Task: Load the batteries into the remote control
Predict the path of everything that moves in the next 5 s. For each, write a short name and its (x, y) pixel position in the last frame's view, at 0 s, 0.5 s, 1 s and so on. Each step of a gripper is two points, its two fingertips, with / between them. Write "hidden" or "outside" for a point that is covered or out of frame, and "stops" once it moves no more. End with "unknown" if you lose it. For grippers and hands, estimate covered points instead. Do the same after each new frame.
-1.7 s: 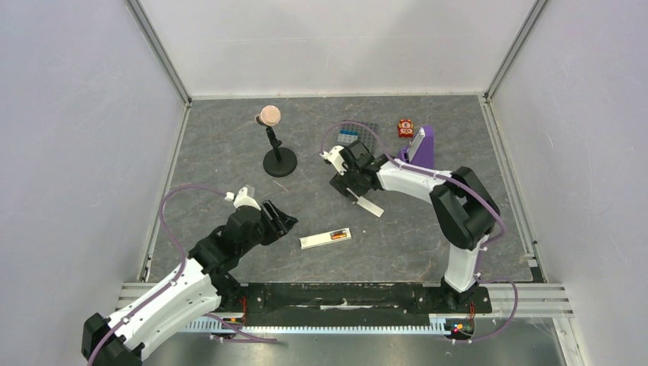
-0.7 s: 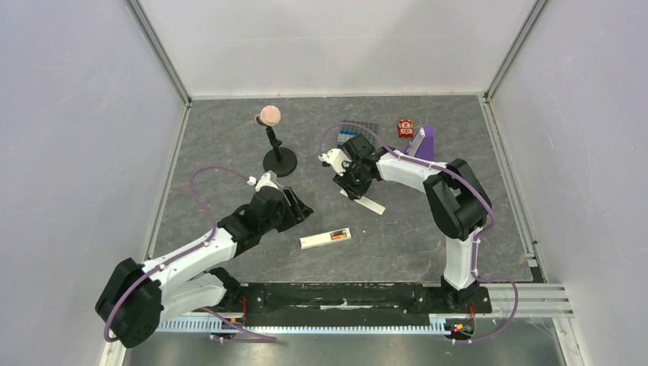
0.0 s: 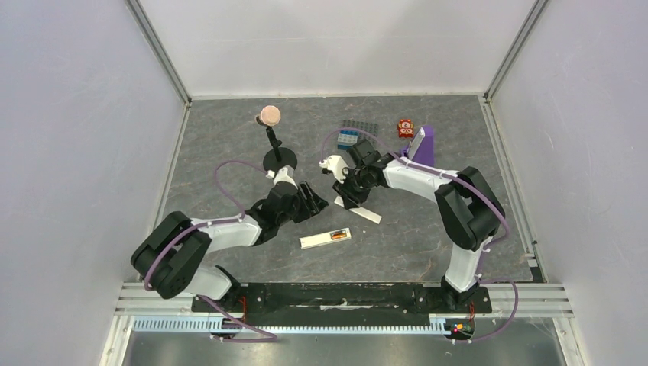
white battery cover: (358, 210) (356, 197) (354, 192) (354, 192) (354, 192) (355, 193) (357, 196) (359, 206) (357, 207) stops
robot's left gripper: (314, 208)/(326, 202) (325, 207)/(335, 201) (323, 204)/(333, 198) (321, 205)/(331, 199) (320, 207)/(330, 201) (318, 208)/(329, 201) (320, 204)/(330, 198) (324, 201)/(334, 195) (328, 199)/(336, 192) (336, 200)/(338, 198) (339, 199)/(339, 199)
robot's right gripper: (346, 206)/(349, 201) (344, 205)/(347, 200) (345, 193)/(357, 177) (347, 193)/(355, 182) (348, 193)/(355, 182) (351, 191)/(354, 186) (353, 196)/(356, 190) (354, 206)/(357, 200) (351, 206)/(354, 201) (350, 208)/(352, 203) (348, 211)/(354, 200)

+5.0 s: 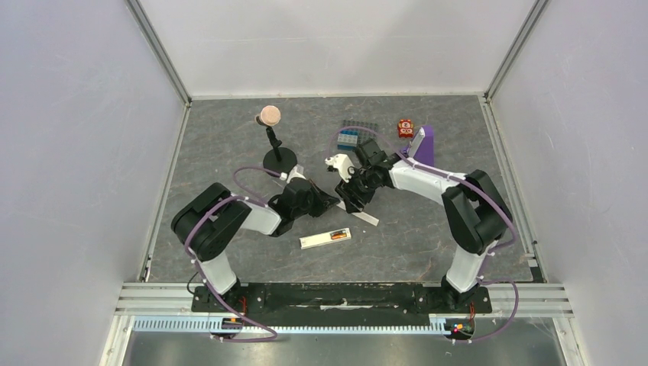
white battery cover: (357, 212) (338, 208) (328, 213) (326, 212) (318, 210) (314, 222) (312, 238) (316, 238) (327, 235) (333, 210) (332, 204)
robot's left gripper: (338, 199)/(338, 199) (322, 193)/(322, 193) (311, 197)/(311, 197) (307, 197)/(307, 197) (298, 204)/(305, 191) (272, 195)/(286, 192) (300, 198)/(310, 215) (311, 225)/(313, 240) (314, 233)/(314, 233) (316, 207)/(316, 207) (312, 203)/(312, 203)
robot's right gripper: (348, 210)/(354, 198) (337, 212)/(345, 194) (326, 219)/(336, 200) (325, 220)/(333, 206) (329, 210)/(329, 210) (325, 228)/(326, 228) (319, 250)/(319, 249) (321, 249)/(321, 248) (322, 257)/(322, 233) (330, 224)/(333, 203) (335, 208)/(334, 202)

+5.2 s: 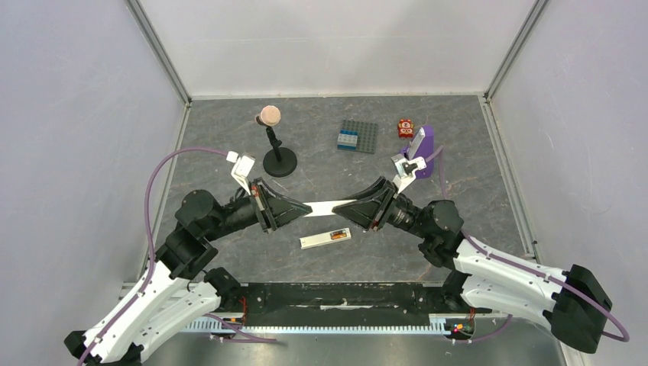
white battery cover: (330, 208) (322, 211) (329, 228) (330, 236) (325, 235) stops
robot's left gripper: (312, 206)/(312, 206) (308, 207)/(313, 212) (273, 208)/(289, 207) (278, 240)/(293, 234) (285, 241)/(298, 235) (288, 243)/(301, 236) stops
robot's right gripper: (334, 207)/(333, 202) (330, 208)/(330, 207) (337, 228)/(337, 227) stops

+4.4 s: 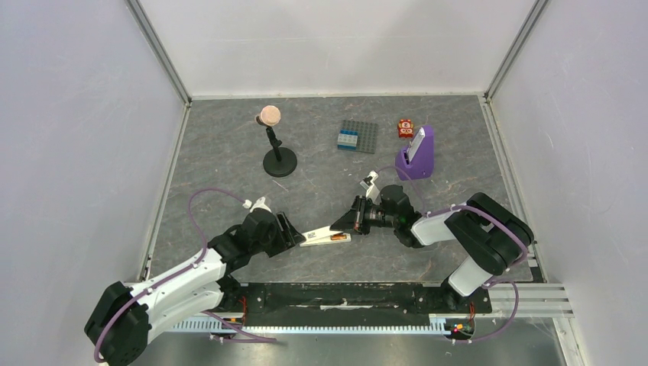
robot's left gripper: (290, 244)/(303, 238) (290, 245)/(303, 239) (290, 245)/(303, 238) (292, 243)/(304, 236) (293, 242)/(305, 235) (295, 239)/(306, 233) (296, 239)/(305, 235) (297, 241)/(307, 237) (302, 241)/(308, 239) stops
robot's right gripper: (331, 228)/(331, 228) (333, 229)/(333, 229) (334, 229)/(334, 229) (335, 230)/(336, 230) (335, 230)/(335, 231) (335, 233)/(336, 233) (335, 232)/(335, 232) (335, 232)/(336, 233) (335, 232)/(337, 233) (335, 230)/(341, 231) (336, 229)/(346, 230)

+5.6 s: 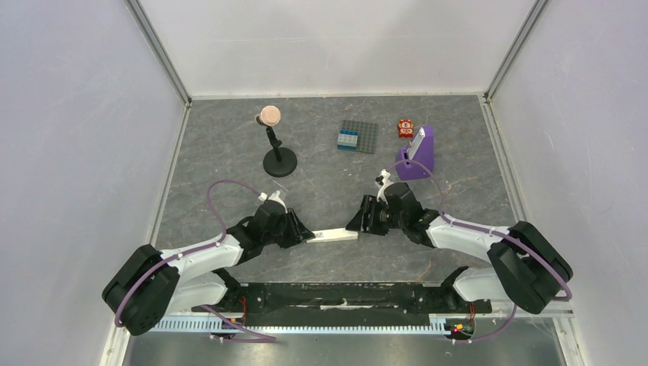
robot's right gripper: (347, 227)/(357, 229) (356, 231)/(362, 231) (354, 229)/(361, 229) (343, 232)/(355, 230) (337, 227)/(353, 223) (336, 224)/(352, 220) (337, 224)/(351, 220) (333, 222)/(348, 216) stops

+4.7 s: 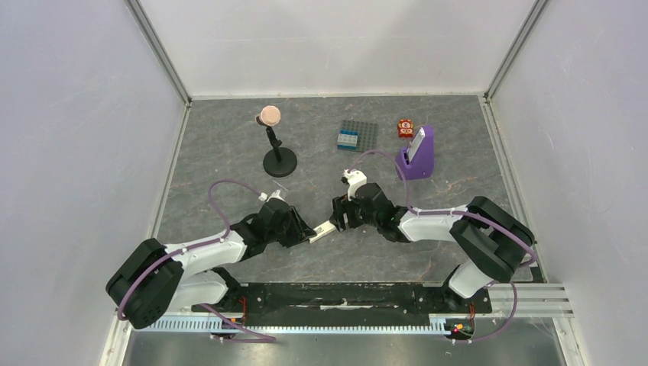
white battery cover: (327, 228) (328, 228) (328, 228) (328, 227) (332, 230) (336, 233) (339, 236) stops
white remote control: (327, 230) (328, 230) (328, 230) (328, 229) (332, 231) (336, 234) (339, 237) stops
robot's right gripper: (333, 223)/(349, 214) (335, 223)/(352, 214) (335, 223)/(351, 216) (333, 221)/(348, 214) (333, 218)/(348, 212) (334, 220)/(352, 210) (349, 227)/(369, 217) (362, 240)/(383, 232) (361, 250)/(381, 248) (365, 249)/(379, 248) (364, 244)/(373, 244)

